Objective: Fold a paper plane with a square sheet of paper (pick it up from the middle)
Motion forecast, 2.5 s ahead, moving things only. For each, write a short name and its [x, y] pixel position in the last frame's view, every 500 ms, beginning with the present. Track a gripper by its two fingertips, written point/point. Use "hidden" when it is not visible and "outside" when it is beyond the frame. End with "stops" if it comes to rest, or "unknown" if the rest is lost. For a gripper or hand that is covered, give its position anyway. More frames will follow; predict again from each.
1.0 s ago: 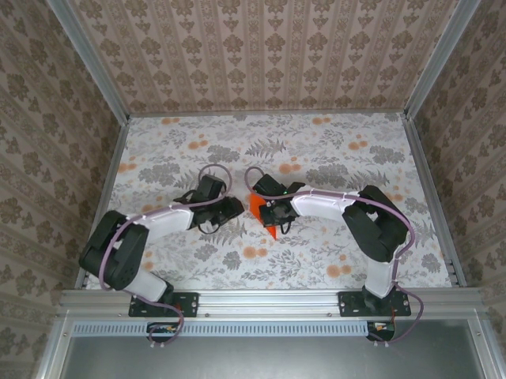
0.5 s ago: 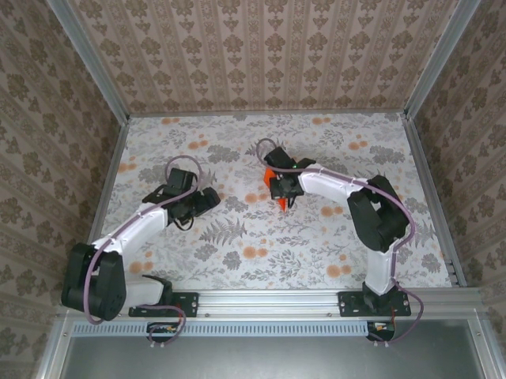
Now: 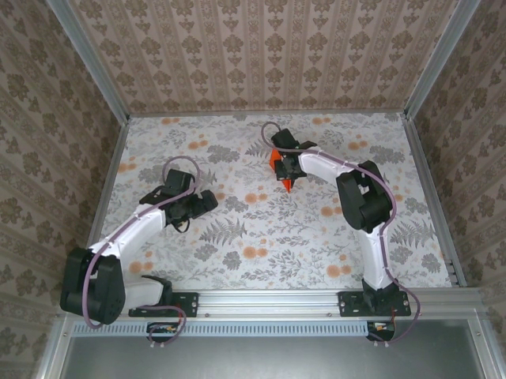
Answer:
robot's left gripper: [187, 216]/[211, 204] [187, 217]/[211, 204] [158, 189]/[185, 178] [135, 196]/[163, 187] [146, 186]/[174, 183] [152, 182]/[179, 181]
robot's right gripper: [285, 174]/[287, 174] [284, 177]/[288, 177] [291, 144]/[314, 145] [350, 168]/[379, 175] [348, 172]/[376, 176] [338, 175]/[366, 176]

